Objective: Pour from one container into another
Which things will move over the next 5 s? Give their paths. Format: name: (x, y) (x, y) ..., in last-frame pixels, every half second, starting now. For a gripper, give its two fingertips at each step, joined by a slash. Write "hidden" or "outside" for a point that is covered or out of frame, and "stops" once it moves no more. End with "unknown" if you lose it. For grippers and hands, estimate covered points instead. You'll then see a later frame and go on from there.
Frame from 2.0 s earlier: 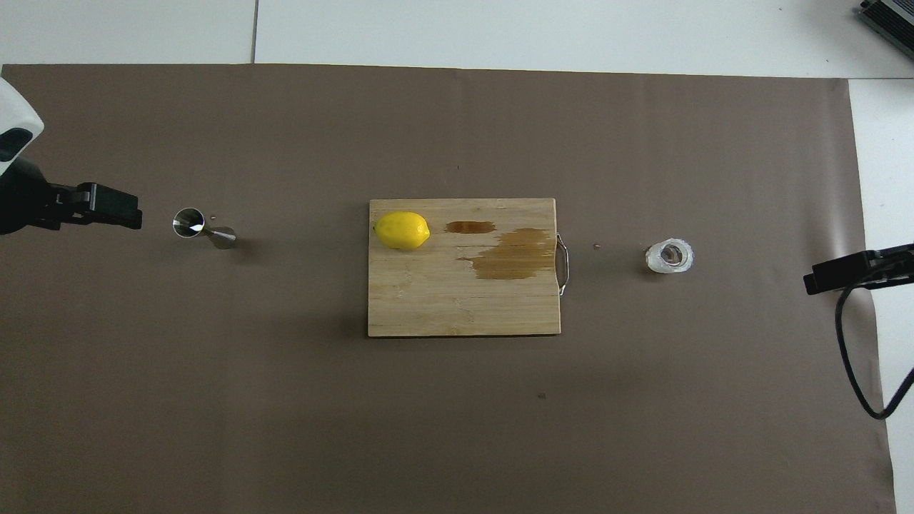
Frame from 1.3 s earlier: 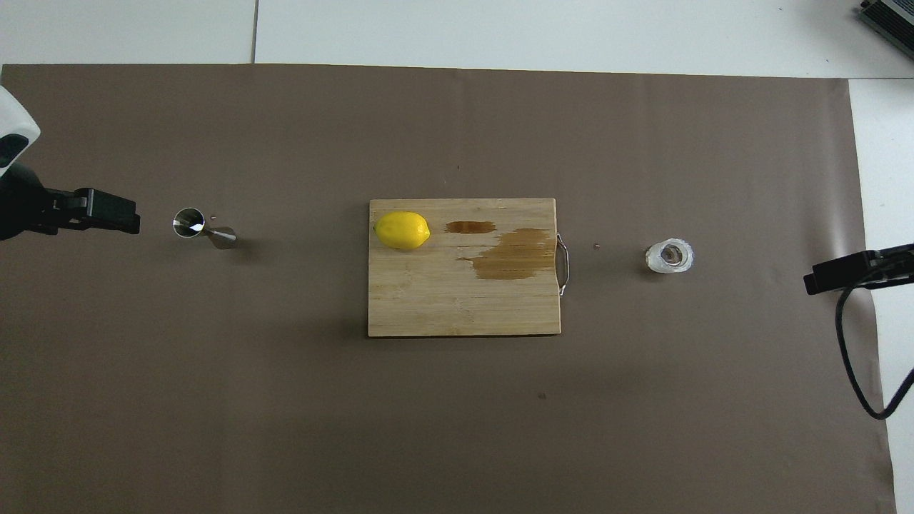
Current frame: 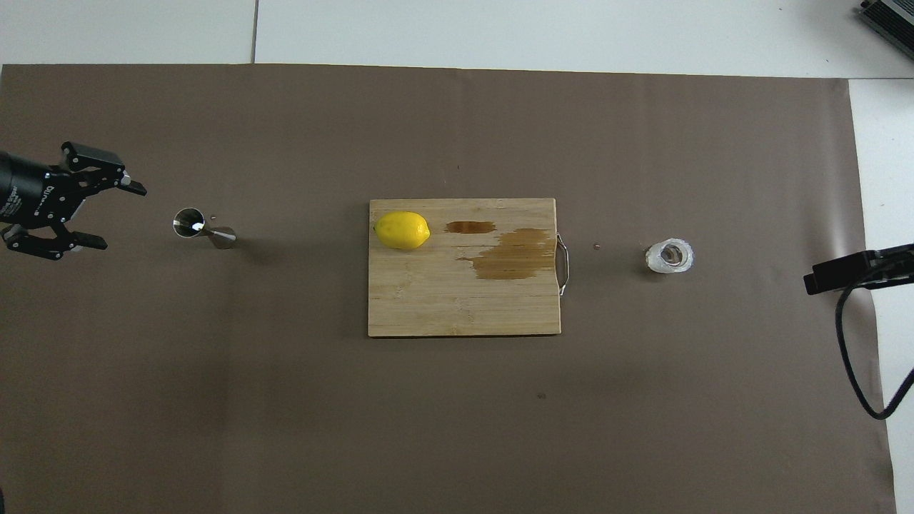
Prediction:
steel jigger: (204, 228) (204, 228) (204, 228) (204, 228) (204, 228) (204, 228) (205, 229) (207, 229) (207, 223) (254, 197) (354, 197)
robot's left gripper: (137, 191)/(96, 238) (140, 198)/(132, 260) (134, 208)/(153, 264) (147, 219)/(174, 265) (170, 214)/(200, 255) (172, 214)/(203, 254) (181, 215)/(206, 247) (189, 219)/(204, 239) (189, 215)/(205, 236) (226, 184)/(239, 206) (322, 169)/(338, 190)

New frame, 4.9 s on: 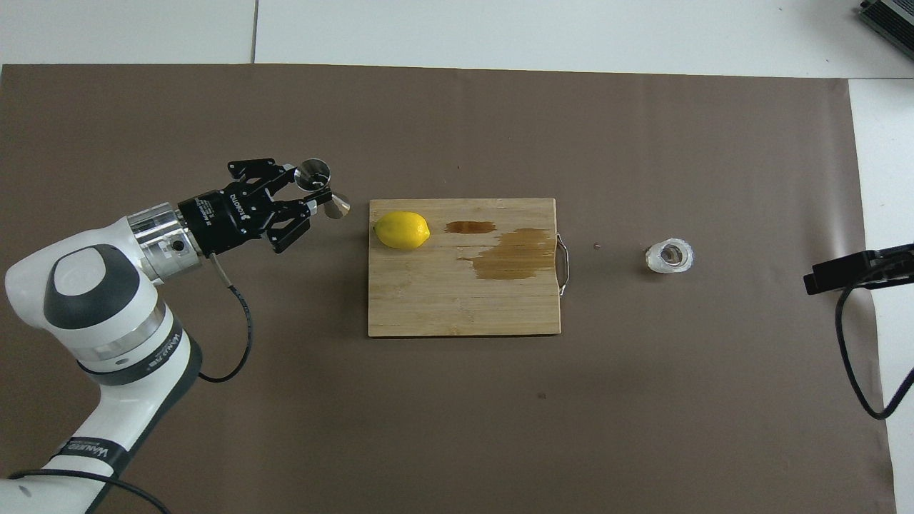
steel jigger: (323, 187) (434, 222) (490, 232) (520, 241) (526, 247) (524, 250) (519, 253) stops
robot's left gripper: (293, 171)/(307, 194) (408, 199)/(427, 218) (482, 221)/(499, 243) (505, 225)/(519, 248) (515, 229)/(526, 253) (513, 232)/(523, 256) (508, 237)/(519, 260) (503, 233)/(518, 266) (496, 227)/(516, 277) (494, 242)/(507, 293) (460, 234)/(465, 286)

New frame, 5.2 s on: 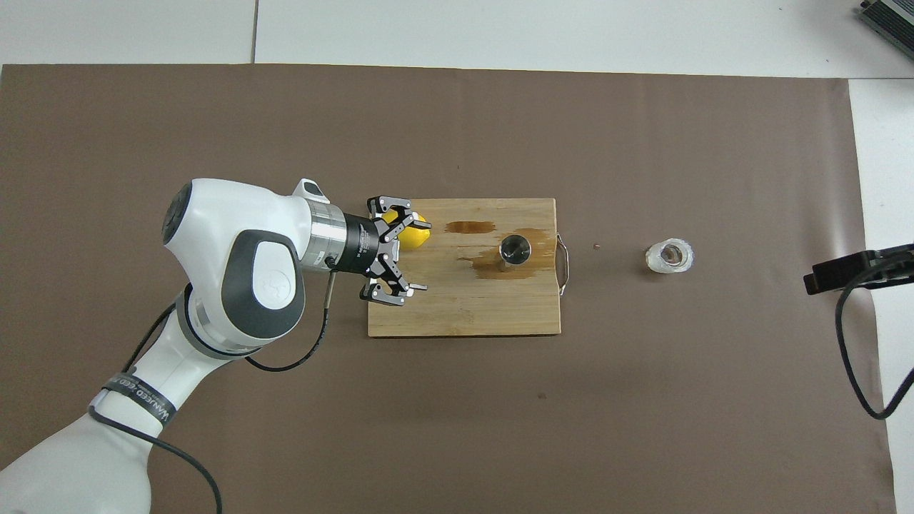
robot's left gripper: (430, 229)/(429, 283) (367, 221)/(352, 276) (293, 187)/(261, 238) (239, 184)/(187, 218) (184, 213)/(115, 222) (130, 207)/(52, 210) (113, 238)/(34, 237) (111, 248)/(32, 244) (110, 249)/(30, 246) (110, 240)/(31, 236) (111, 237)/(30, 238)
robot's right gripper: (887, 275)/(812, 284) (887, 275)/(812, 284) (899, 278)/(827, 290) (859, 245)/(806, 289) (783, 247)/(769, 307) (708, 239)/(713, 292) (687, 237)/(691, 289) (673, 232)/(673, 281) (658, 231)/(659, 279) stops

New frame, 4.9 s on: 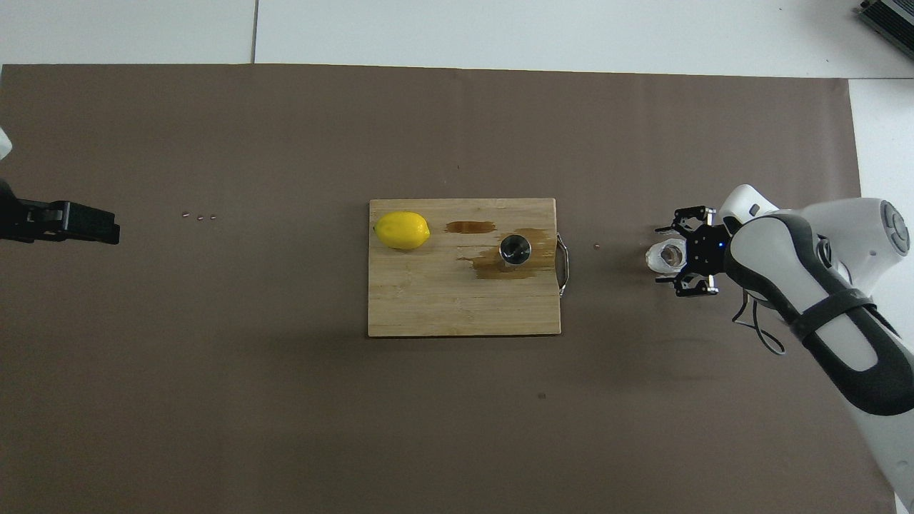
small clear glass: (670, 257) (670, 254) (649, 243) (624, 233) (600, 229) (573, 233) (557, 236) hidden hidden hidden hidden
robot's right gripper: (657, 232)/(658, 277) (658, 241)/(658, 269) (634, 230)/(633, 260) (617, 218)/(614, 250) (600, 213)/(596, 247) (571, 219)/(567, 254) (560, 217)/(557, 251) (554, 216)/(554, 250) (548, 215)/(550, 249) stops

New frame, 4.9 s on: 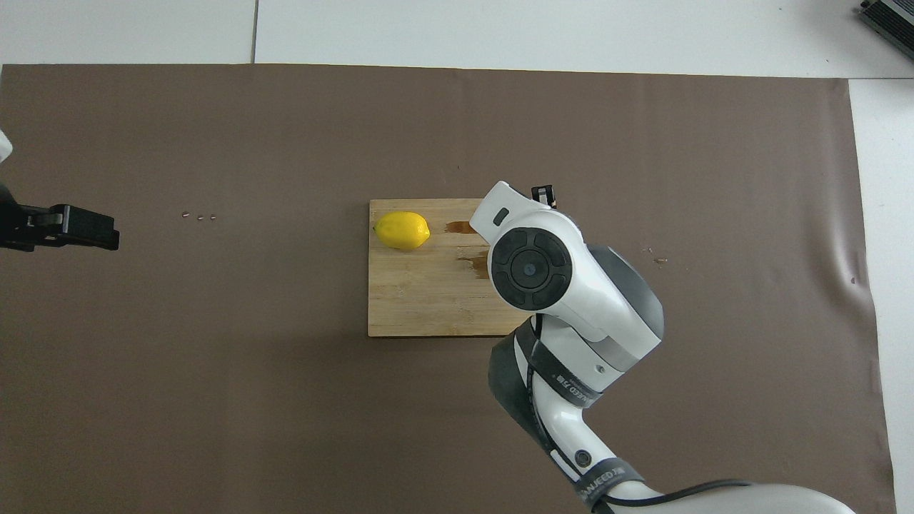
small clear glass: hidden hidden hidden hidden hidden hidden hidden hidden (614, 203) (659, 213) (691, 241)
robot's right gripper: (549, 213)/(554, 246) (544, 214)/(550, 248) (544, 214)/(550, 248) (544, 214)/(550, 248) (545, 214)/(550, 248) (546, 213)/(550, 247) (546, 209)/(545, 244) (564, 202)/(559, 237) (599, 189)/(592, 223) (654, 198)/(646, 230) (686, 231)/(682, 262)

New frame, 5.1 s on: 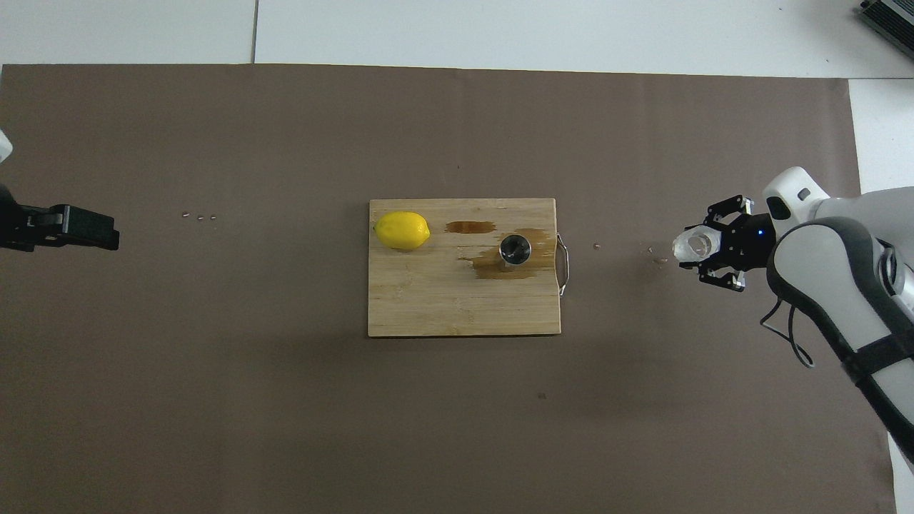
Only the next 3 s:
small clear glass: (695, 246) (689, 263) stops
robot's right gripper: (686, 236)/(683, 267) (676, 253)/(674, 283) (682, 239)/(679, 288) (697, 241)/(688, 292) (749, 261)/(713, 304) (763, 303)/(704, 306) (854, 272)/(782, 265)

